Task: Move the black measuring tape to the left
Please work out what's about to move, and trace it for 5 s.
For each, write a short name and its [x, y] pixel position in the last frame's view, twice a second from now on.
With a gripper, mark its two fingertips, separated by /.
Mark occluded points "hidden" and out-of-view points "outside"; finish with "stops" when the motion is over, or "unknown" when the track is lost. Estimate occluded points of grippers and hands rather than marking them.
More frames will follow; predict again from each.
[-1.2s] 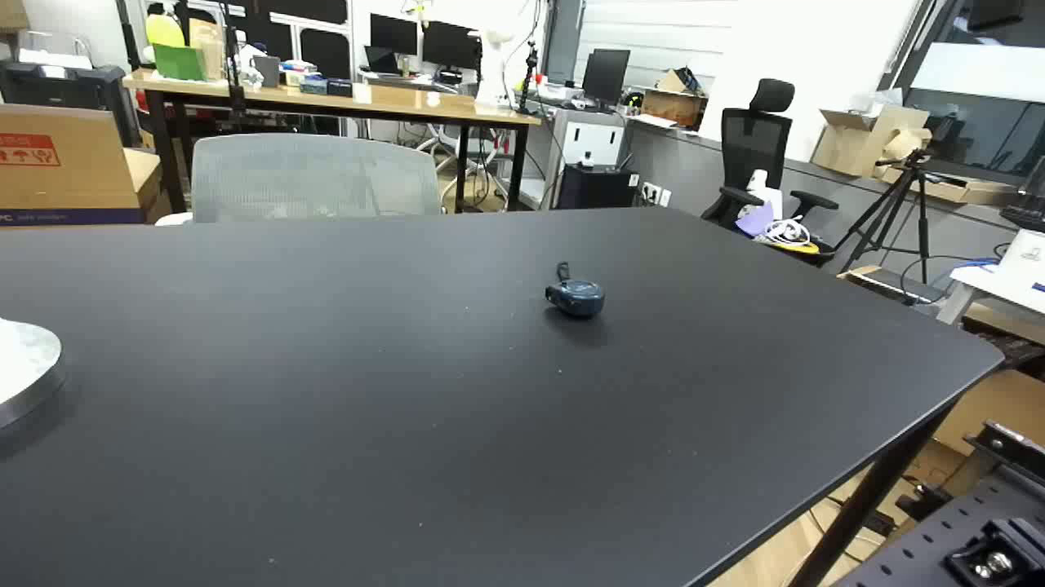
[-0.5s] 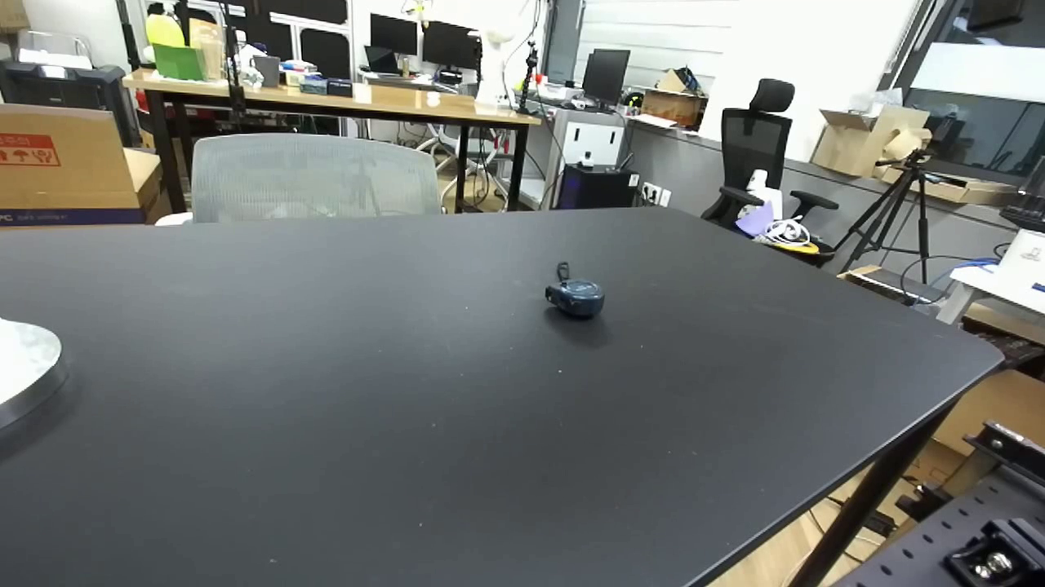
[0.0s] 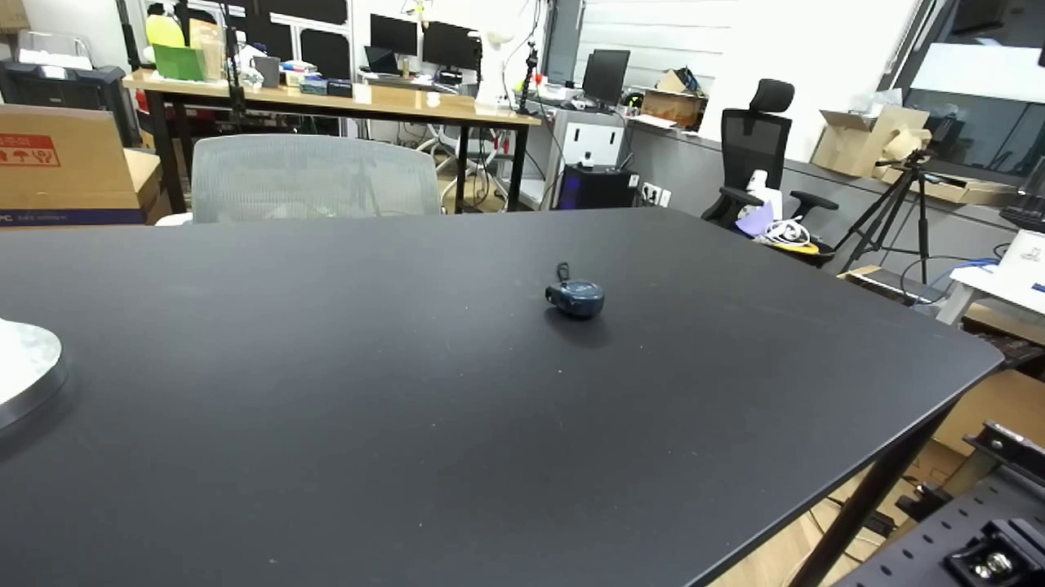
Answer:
gripper: outside/[983, 25] [877, 90]/[811, 87] [754, 116]/[696, 120] [747, 124]/[691, 130] [673, 181]/[628, 189] [645, 212]/[603, 223] [621, 245]/[580, 257] [618, 267]/[578, 280] [611, 272]/[570, 286] [603, 278]/[562, 292] [591, 291]/[560, 302]

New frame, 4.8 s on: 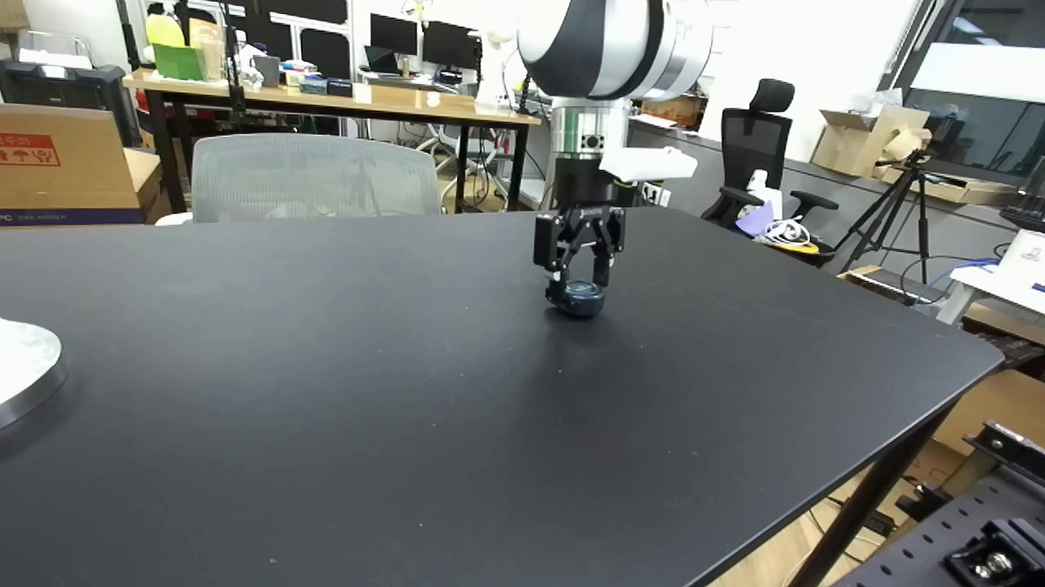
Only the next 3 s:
black measuring tape: [575, 297] [551, 286] [527, 276] [503, 276] [501, 303] [501, 312] [501, 313]
gripper: [598, 285]/[559, 298] [588, 291]/[558, 301] [559, 267]/[528, 278] [519, 268]/[486, 281] [518, 294]/[486, 310] [521, 294]/[485, 313] [518, 255]/[474, 276]

